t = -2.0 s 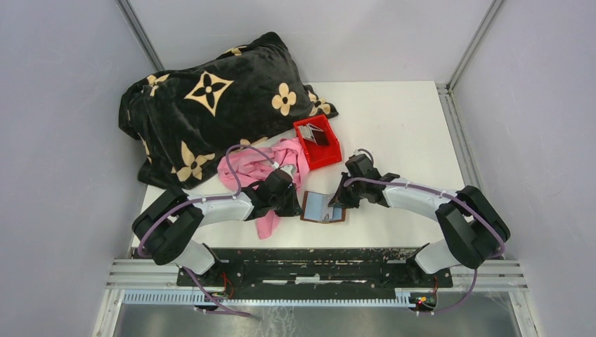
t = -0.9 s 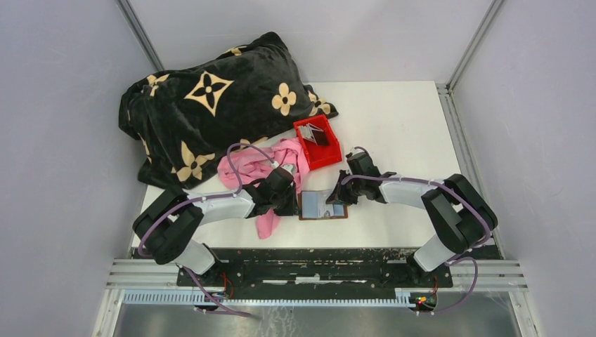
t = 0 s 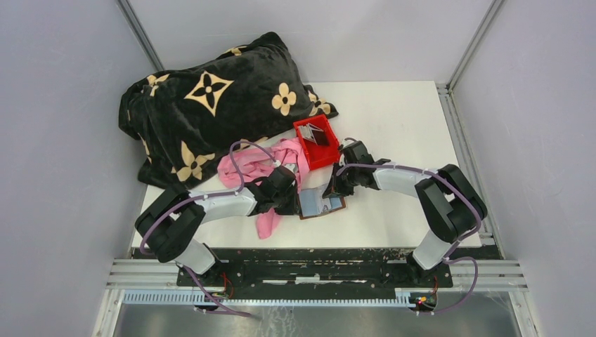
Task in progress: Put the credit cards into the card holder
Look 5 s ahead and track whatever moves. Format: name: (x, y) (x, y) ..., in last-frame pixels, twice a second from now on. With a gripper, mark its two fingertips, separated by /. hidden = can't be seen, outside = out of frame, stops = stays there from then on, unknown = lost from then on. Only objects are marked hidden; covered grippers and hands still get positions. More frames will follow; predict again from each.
brown card holder with blue sleeves: (322, 202) (323, 200) (324, 197) (327, 194) (329, 190) stops
silver credit card: (325, 202) (325, 200) (325, 197) (326, 197) (330, 194) (332, 190) stops
robot's left gripper: (300, 213)/(300, 213) (301, 212)/(301, 212) (302, 212)/(302, 212) (306, 211)/(306, 211) (311, 207)/(311, 207) stops
robot's right gripper: (324, 196)/(324, 196) (323, 193)/(323, 193) (324, 192)/(324, 192) (323, 196)/(323, 196) (328, 190)/(328, 190) (332, 181)/(332, 181) stops

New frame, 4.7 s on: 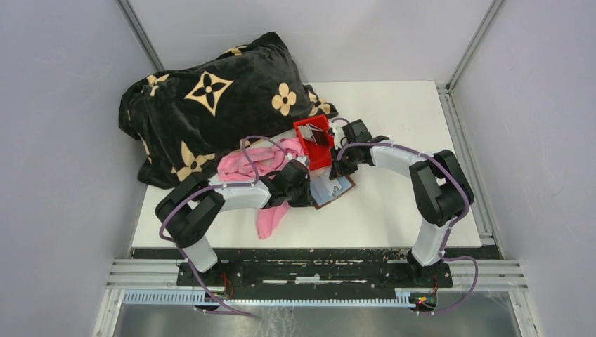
robot's left gripper: (310, 206)/(310, 206) (311, 206)/(311, 206) (310, 205)/(310, 205) (308, 201)/(308, 201) (306, 192)/(306, 192) (305, 187)/(305, 187) stops

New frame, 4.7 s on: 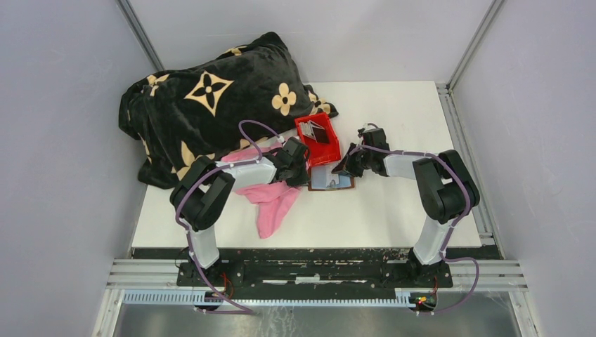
brown card holder with blue sleeves: (332, 177) (332, 179) (333, 181) (334, 183) (340, 185) (344, 187) (345, 187) stops
silver credit card: (332, 178) (331, 179) (331, 181) (332, 183) (337, 186) stops
robot's left gripper: (305, 186)/(305, 186) (305, 186)/(305, 186) (305, 186)/(305, 186) (306, 186)/(306, 186) (306, 187)/(306, 187) (309, 189)/(309, 189) (316, 191)/(316, 191) (321, 193)/(321, 193) (323, 194)/(323, 194) (322, 194)/(322, 194) (305, 197)/(305, 197)
robot's right gripper: (334, 172)/(334, 172) (331, 172)/(331, 172) (328, 172)/(332, 173) (331, 179)/(340, 180) (337, 182)/(346, 183) (335, 184)/(349, 185) (335, 185)/(348, 186) (337, 187)/(346, 187) (339, 186)/(344, 186) (336, 185)/(345, 185) (334, 182)/(348, 181)

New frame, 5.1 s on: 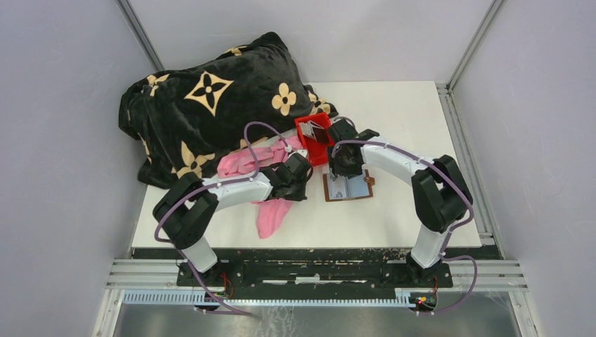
robot's left gripper: (302, 196)/(302, 196) (279, 140)/(304, 140) (272, 151)/(295, 151) (270, 152)/(292, 151) (267, 152)/(290, 151) (264, 152)/(286, 150) stops
robot's right gripper: (334, 178)/(348, 176) (330, 128)/(352, 126) (314, 130)/(334, 125) (311, 137)/(327, 131) (314, 140)/(327, 135) (317, 139)/(325, 135) (319, 138)/(325, 135) (322, 136)/(326, 134) stops

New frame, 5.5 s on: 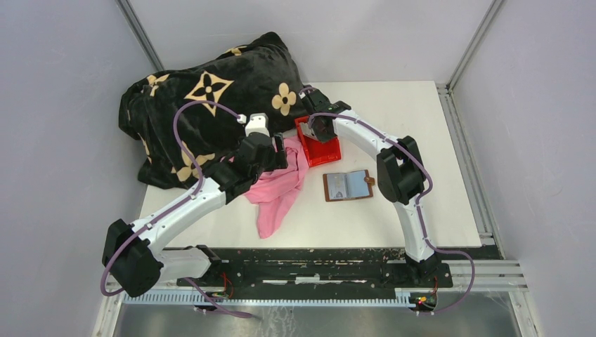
black credit card: hidden hidden hidden hidden hidden (333, 178) (325, 187) (321, 186) (320, 184) (323, 185) (329, 184)
robot's left gripper: (263, 154)/(284, 153) (263, 155)/(284, 153) (263, 157)/(284, 156) (274, 154)/(298, 154) (297, 156)/(317, 165) (312, 168)/(325, 180) (320, 173)/(329, 183) (321, 176)/(326, 182) (320, 181)/(320, 181) (319, 184)/(319, 184) (332, 184)/(332, 184)
robot's right gripper: (328, 138)/(330, 137) (329, 140)/(330, 140) (329, 137)/(329, 137) (337, 126)/(337, 126) (352, 161)/(352, 161) (342, 188)/(342, 188) (334, 192)/(334, 192) (330, 192)/(330, 192) (330, 190)/(330, 190) (331, 185)/(337, 186) (357, 172)/(367, 172)

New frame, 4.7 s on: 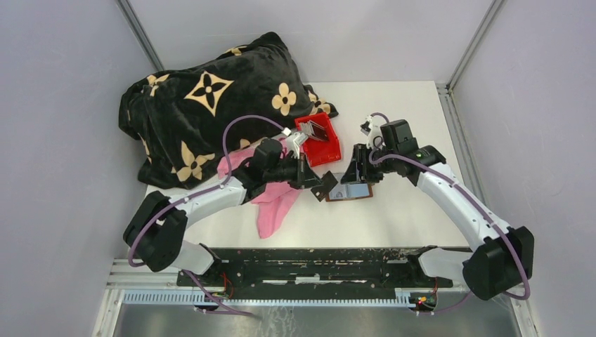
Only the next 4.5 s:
black credit card: (324, 185) (334, 182) (341, 182) (344, 179) (345, 178) (342, 180) (343, 182) (344, 183) stops
robot's left gripper: (323, 183)/(323, 183) (333, 179)/(333, 179) (339, 179)/(339, 179) (342, 178)/(342, 178) (343, 176)/(343, 176) (340, 178)/(340, 178) (341, 179)/(341, 179) (342, 180)/(342, 180) (344, 182)/(344, 182) (346, 184)/(346, 184)
robot's right gripper: (341, 180)/(349, 181) (365, 172)/(376, 173) (372, 172)/(381, 173) (372, 175)/(380, 177) (372, 177)/(380, 178) (372, 180)/(379, 180) stops

